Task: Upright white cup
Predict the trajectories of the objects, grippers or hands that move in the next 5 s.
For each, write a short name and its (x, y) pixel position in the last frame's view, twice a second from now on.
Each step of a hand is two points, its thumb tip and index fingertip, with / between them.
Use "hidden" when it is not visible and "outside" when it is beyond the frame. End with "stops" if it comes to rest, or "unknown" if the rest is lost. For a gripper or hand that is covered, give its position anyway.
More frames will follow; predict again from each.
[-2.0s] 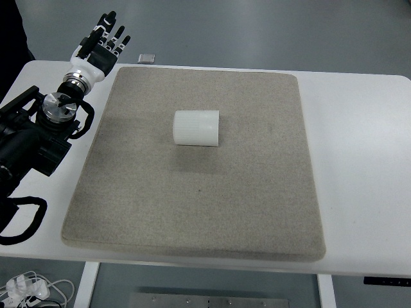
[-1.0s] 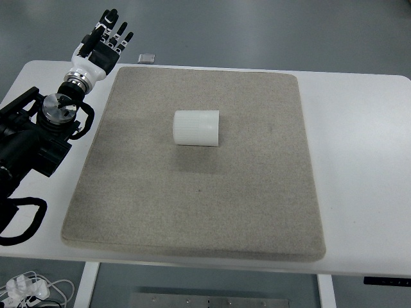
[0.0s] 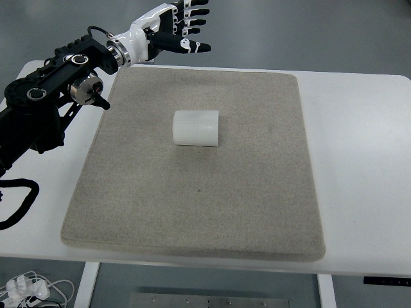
white cup: (196, 128) (196, 128) (196, 128) (196, 128) (196, 128) (196, 128) (195, 130) (203, 119) (208, 95) (203, 65) (187, 55)
black and white robot hand: (210, 48)/(207, 0) (213, 101)/(230, 55) (208, 128)/(234, 88) (197, 139)/(226, 101) (198, 143)/(225, 106) (198, 144)/(225, 110) (201, 148)/(226, 118) (210, 137)/(233, 107) (216, 109)/(234, 75) (208, 67)/(218, 30) (188, 57)/(194, 15)

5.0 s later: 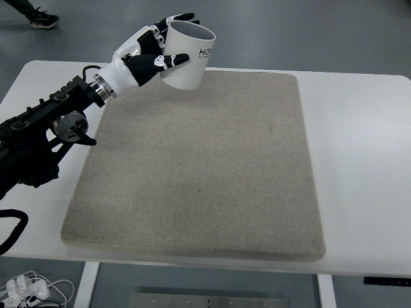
white cup: (187, 55) (172, 53) (183, 86) (188, 111) (188, 119) (186, 124) stops
black and white robot hand: (188, 57)/(194, 15) (174, 56)/(172, 13) (187, 92)/(188, 51) (194, 118)/(196, 79) (196, 126)/(198, 84) (196, 119)/(197, 71) (178, 80)/(174, 37) (146, 24)/(133, 0) outside (110, 0)/(98, 0) (113, 0)/(107, 0)
human hand on the left: outside outside outside outside (11, 72)/(17, 76) (10, 81)/(16, 79) (2, 78)/(5, 74) outside outside (31, 44)/(37, 46) (44, 30)/(51, 33)

